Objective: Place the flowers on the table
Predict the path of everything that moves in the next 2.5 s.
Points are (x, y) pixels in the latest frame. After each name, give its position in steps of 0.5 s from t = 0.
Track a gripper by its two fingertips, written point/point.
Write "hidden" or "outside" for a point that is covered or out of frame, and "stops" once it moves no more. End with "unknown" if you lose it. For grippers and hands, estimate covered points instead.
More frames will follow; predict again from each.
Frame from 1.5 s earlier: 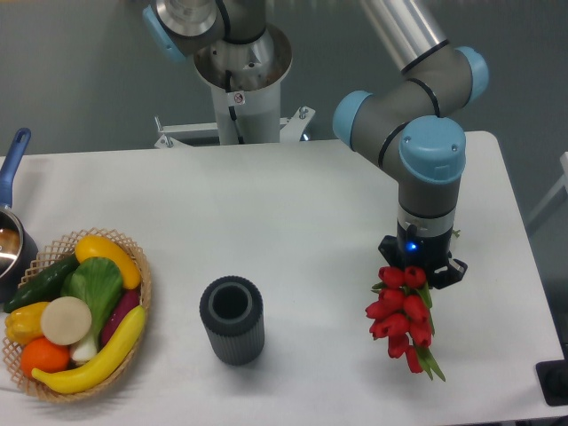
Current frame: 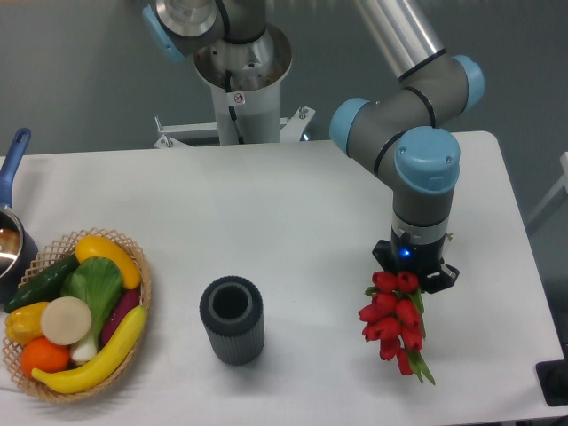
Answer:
red tulip bouquet: (400, 314) (395, 317) (385, 320) (380, 321) (371, 318) (353, 304)
black robot gripper: (407, 291)/(419, 295) (401, 294)/(413, 297) (394, 297)/(405, 301) (387, 296)/(404, 301) (379, 292)/(408, 302) (372, 286)/(417, 305)

